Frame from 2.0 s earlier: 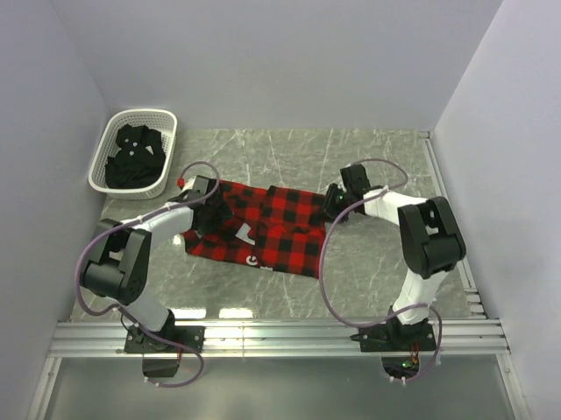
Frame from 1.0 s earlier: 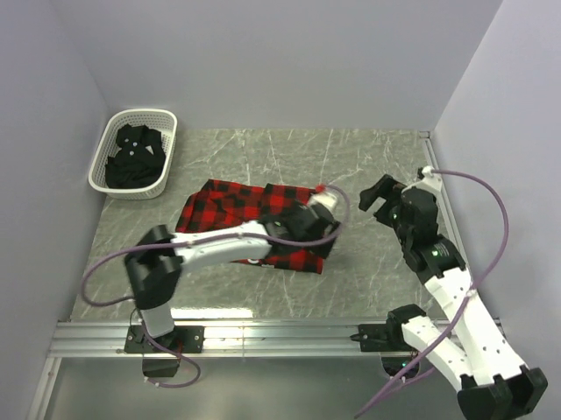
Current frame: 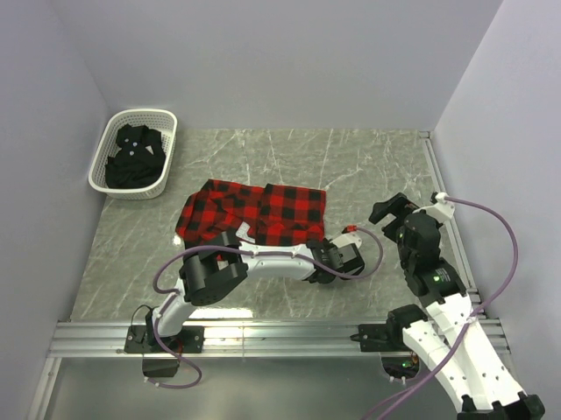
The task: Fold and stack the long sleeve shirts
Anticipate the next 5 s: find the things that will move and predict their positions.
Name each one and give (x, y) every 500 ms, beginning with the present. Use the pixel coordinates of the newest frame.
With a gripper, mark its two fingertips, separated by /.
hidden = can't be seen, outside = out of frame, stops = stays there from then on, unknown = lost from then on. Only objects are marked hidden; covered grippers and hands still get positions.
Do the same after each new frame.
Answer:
red and black plaid shirt: (254, 226) (250, 222) (254, 222) (257, 222) (261, 222) (282, 211) (296, 205) (299, 205) (298, 205) (294, 207) (293, 208)
robot's left gripper: (315, 261)/(315, 262) (309, 255)/(309, 255) (313, 252)/(313, 252) (320, 252)/(320, 252) (300, 229)/(322, 235) (207, 221)/(228, 212) (223, 227)/(237, 214) (239, 230)/(249, 219) (250, 230)/(257, 222) (254, 229)/(257, 226) (255, 230)/(256, 228)
robot's right gripper: (377, 205)/(400, 220) (357, 207)/(375, 224) (322, 221)/(333, 236) (305, 223)/(310, 230) (313, 218)/(313, 219) (327, 195)/(329, 195) (338, 180)/(339, 180) (337, 174)/(338, 173) (325, 177)/(325, 176) (301, 193)/(301, 193) (290, 206)/(291, 204)

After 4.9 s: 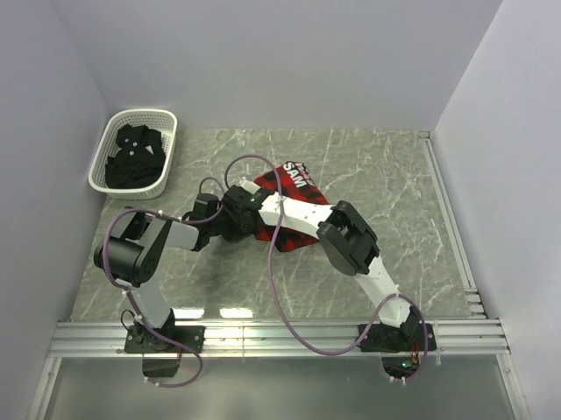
robot's left gripper: (255, 230)/(256, 228) (255, 230)/(257, 229) (255, 230)/(257, 229) (255, 231)/(257, 228) (246, 227)/(255, 217) (252, 218)/(262, 210) (253, 230)/(261, 224) (257, 230)/(260, 228) (259, 230)/(259, 229) (258, 230)/(260, 229) (248, 231)/(261, 221)
robot's right gripper: (291, 204)/(292, 203) (280, 214)/(285, 208) (282, 209)/(286, 206) (273, 216)/(284, 211) (279, 195)/(292, 193) (287, 228)/(299, 227) (273, 232)/(285, 227) (280, 229)/(281, 228) (278, 225)/(278, 225) (273, 229)/(277, 228) (272, 219)/(285, 216)

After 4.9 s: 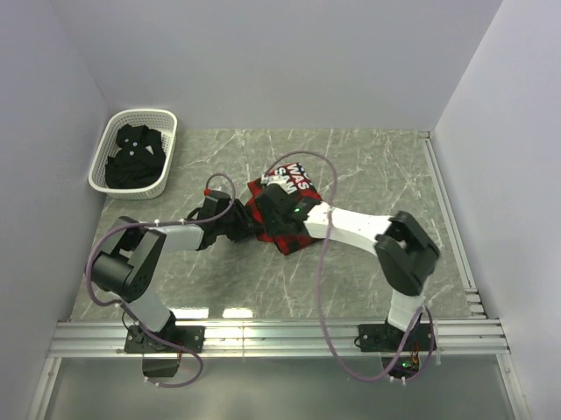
red and black plaid shirt: (291, 208) (291, 208) (287, 206) (282, 202) (280, 199) (280, 199) (280, 199) (278, 200) (272, 211) stops
robot's left gripper: (253, 232)/(262, 225) (243, 210)/(256, 200) (271, 203)/(275, 199) (262, 195)/(268, 191) (258, 175)/(274, 168) (264, 205)/(272, 200) (257, 189)/(269, 182) (254, 186)/(266, 181) (253, 183)/(267, 182) (241, 160)/(263, 155) (245, 222)/(266, 216)
robot's right gripper: (270, 229)/(282, 225) (285, 220)/(294, 222) (273, 237)/(279, 241) (273, 246)/(278, 251) (298, 190)/(304, 194) (308, 211)/(312, 216) (305, 198)/(311, 201) (297, 226)/(303, 226) (264, 265)/(271, 264) (281, 212)/(287, 213) (283, 209)/(288, 212)

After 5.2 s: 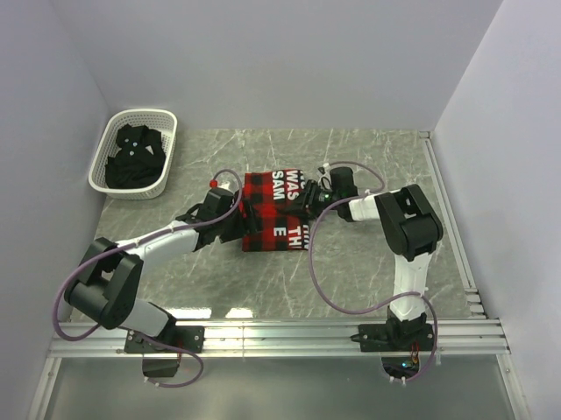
red and black plaid shirt: (273, 211) (273, 212) (274, 212) (274, 212) (275, 210) (275, 210) (274, 211) (270, 214) (260, 221) (254, 223) (254, 223)
robot's left gripper: (242, 235)/(262, 228) (242, 237)/(263, 230) (241, 237)/(261, 231) (240, 234)/(260, 228) (236, 235)/(257, 229) (235, 239)/(256, 232) (239, 235)/(252, 230) (232, 225)/(241, 222) (232, 185)/(245, 184) (221, 171)/(244, 170) (232, 203)/(256, 207)
robot's right gripper: (285, 209)/(289, 212) (280, 164)/(284, 167) (293, 179)/(296, 183) (294, 168)/(298, 172) (303, 172)/(307, 176) (310, 173)/(316, 176) (304, 181)/(308, 182) (312, 199)/(312, 199) (283, 249)/(286, 251) (296, 232)/(302, 236) (290, 237)/(294, 239)

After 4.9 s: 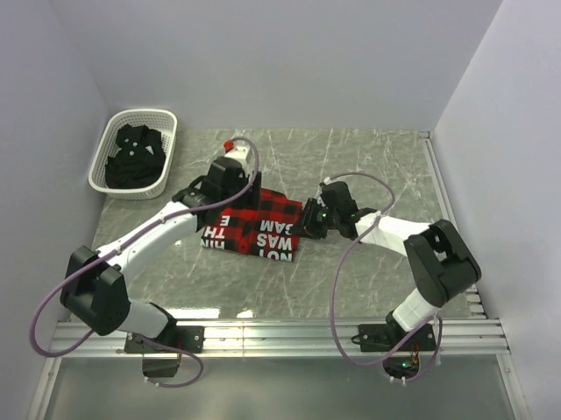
red and black plaid shirt: (254, 223) (254, 224) (254, 224) (254, 224) (254, 224) (254, 224) (255, 224) (256, 225) (258, 229) (259, 232) (270, 223)
robot's left gripper: (235, 194)/(259, 198) (235, 217)/(259, 221) (254, 228)/(277, 235) (276, 242)/(297, 257) (285, 248)/(299, 266) (286, 254)/(289, 259) (287, 253)/(287, 253) (292, 251)/(292, 251) (296, 251)/(296, 251) (295, 248)/(302, 252) (257, 209)/(285, 215)
robot's right gripper: (290, 231)/(294, 233) (286, 243)/(292, 247) (283, 246)/(288, 250) (329, 218)/(341, 228) (341, 225)/(355, 239) (338, 227)/(352, 240) (320, 229)/(330, 243) (289, 222)/(297, 237) (276, 220)/(283, 231) (278, 229)/(278, 229) (286, 220)/(286, 220)

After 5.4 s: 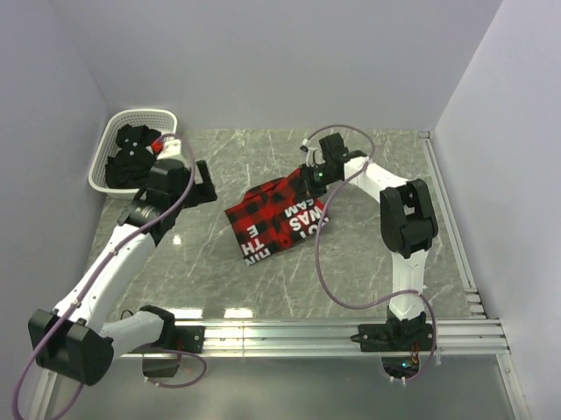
red and black plaid shirt: (279, 216) (346, 174) (394, 150) (352, 191) (338, 198) (331, 202) (326, 203) (325, 204) (327, 204) (330, 204) (331, 206)
robot's left gripper: (183, 193)/(214, 187) (175, 204)/(206, 197) (173, 202)/(203, 195) (171, 202)/(202, 194) (169, 203)/(200, 195) (168, 204)/(197, 194) (171, 203)/(200, 194) (227, 184)/(250, 177) (281, 196)/(284, 195) (274, 198)/(286, 194) (212, 145)/(239, 134)
robot's right gripper: (295, 202)/(295, 202) (354, 174)/(354, 174) (390, 142)/(390, 142) (329, 195)/(329, 195) (299, 218)/(303, 206) (285, 203)/(292, 199) (302, 235)/(306, 234) (316, 194)/(325, 194) (348, 201)/(354, 206) (362, 210)/(367, 217) (354, 228)/(363, 243)

